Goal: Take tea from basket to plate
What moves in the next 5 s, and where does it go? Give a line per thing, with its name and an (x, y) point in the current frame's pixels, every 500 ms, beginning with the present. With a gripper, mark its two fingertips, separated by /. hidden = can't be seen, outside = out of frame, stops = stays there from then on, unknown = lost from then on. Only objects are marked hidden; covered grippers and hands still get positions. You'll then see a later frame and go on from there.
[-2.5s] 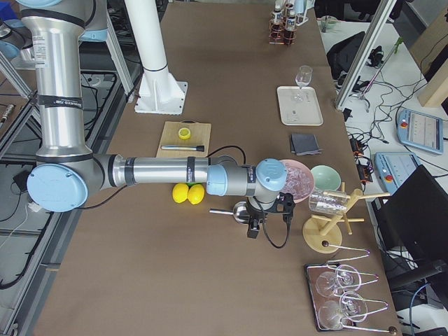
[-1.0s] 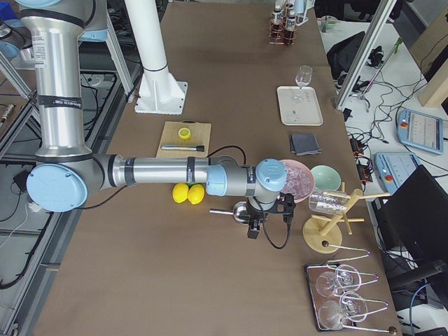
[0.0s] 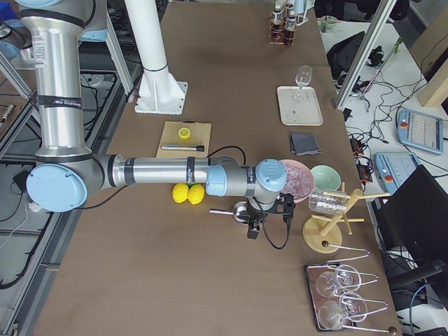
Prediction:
tea bottle: (289, 28) (289, 28) (289, 28) (289, 28) (289, 28) (289, 28) (289, 28) (288, 27) (287, 25) (288, 22) (280, 22)
copper wire basket: (282, 28) (282, 28) (282, 28) (282, 28) (282, 28) (282, 28) (282, 28) (281, 27) (279, 25) (280, 23) (272, 22)
tea bottle: (276, 23) (276, 23) (276, 23) (276, 23) (276, 23) (276, 23) (276, 23) (275, 22) (273, 19) (273, 18) (265, 16)
tea bottle: (288, 18) (288, 18) (288, 18) (288, 18) (288, 18) (288, 18) (288, 18) (287, 16) (285, 14) (286, 12) (280, 10)
robot's right gripper: (253, 211)/(250, 234) (253, 211)/(250, 234) (253, 211)/(250, 234) (253, 211)/(250, 234) (253, 211)/(251, 234) (253, 211)/(251, 234) (253, 210)/(251, 233) (256, 201)/(255, 224) (267, 167)/(272, 188) (266, 154)/(274, 173) (260, 142)/(272, 159)

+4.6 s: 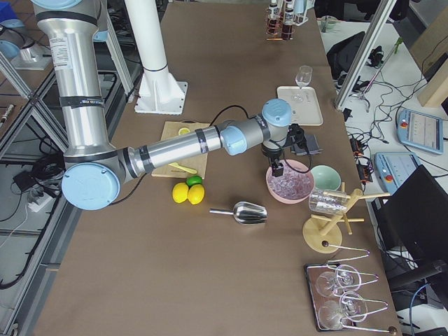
tea bottle: (288, 22) (277, 22) (270, 36) (264, 52) (257, 65) (251, 75) (245, 86) (246, 90) stops
copper wire basket: (280, 22) (269, 22) (261, 36) (254, 52) (248, 64) (243, 74) (239, 84) (239, 88) stops
tea bottle: (273, 18) (263, 15) (255, 30) (248, 46) (242, 57) (237, 67) (232, 77) (232, 82) (234, 85) stops
tea bottle: (286, 11) (278, 10) (271, 23) (264, 37) (258, 49) (252, 58) (247, 68) (247, 72) stops
robot's left gripper: outside outside outside (260, 10)/(256, 10) (248, 25)/(244, 25) (241, 35)/(237, 36) (243, 43)/(239, 43) (245, 48)/(241, 49) stops
robot's right gripper: (264, 150)/(273, 169) (260, 139)/(273, 155) (257, 124)/(272, 138) (250, 109)/(266, 122) (250, 103)/(266, 114) (249, 92)/(265, 100) (248, 74)/(264, 81) (243, 67)/(258, 74) (240, 66)/(254, 73) (244, 68)/(258, 75) (250, 70)/(263, 77)

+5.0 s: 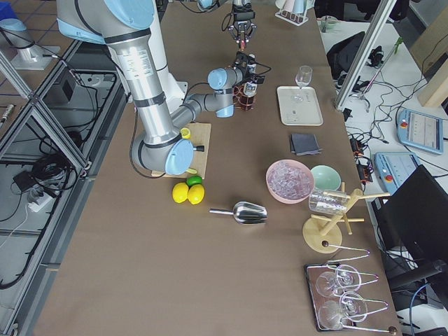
tea bottle: (249, 92) (250, 91) (250, 91) (249, 85) (258, 81) (270, 79) (282, 76) (291, 83) (299, 94) (306, 104) (304, 103)
copper wire basket: (241, 90) (241, 90) (241, 90) (241, 90) (242, 89) (244, 88) (245, 86) (253, 73) (264, 56) (274, 38) (280, 28)
tea bottle: (234, 86) (234, 86) (234, 86) (234, 86) (235, 85) (236, 82) (238, 80) (246, 67) (257, 49) (267, 31) (273, 22)
tea bottle: (250, 74) (250, 74) (250, 74) (250, 74) hidden hidden hidden hidden hidden (278, 23) (284, 16)
robot's left gripper: (245, 49)/(241, 50) (245, 49)/(241, 50) (245, 49)/(240, 49) (245, 49)/(240, 49) (245, 48)/(240, 48) (245, 47)/(241, 47) (249, 42)/(245, 43) (256, 34)/(251, 35) (269, 15)/(265, 16) outside outside
robot's right gripper: (250, 70)/(264, 77) (251, 72)/(263, 78) (255, 75)/(260, 78) (254, 68)/(259, 71) (257, 54)/(262, 57) (270, 44)/(276, 47) (289, 52)/(294, 55) (311, 60)/(316, 64) (318, 75)/(323, 79) (315, 85)/(319, 88) (312, 83)/(319, 89)

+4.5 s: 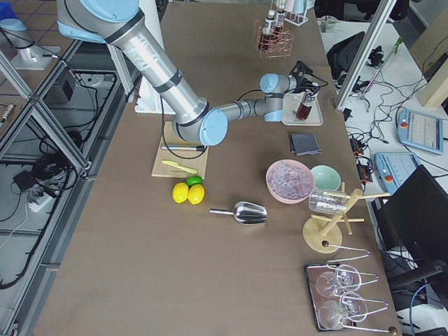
copper wire basket: (274, 39) (280, 29) (285, 20) (283, 22) (281, 25) stops
tea bottle: (267, 32) (273, 22) (277, 14) (276, 16) (275, 19) stops
tea bottle: (278, 23) (284, 16) (289, 9) (288, 12) (288, 15) (288, 16) (286, 18) stops
robot's right gripper: (315, 85)/(319, 88) (312, 83)/(319, 89) (309, 76)/(320, 86) (316, 62)/(328, 73) (327, 96)/(334, 112) (305, 138)/(304, 153) (270, 170)/(267, 187) (247, 203)/(243, 225) (242, 217)/(237, 240) (240, 214)/(233, 239) (238, 215)/(234, 239)

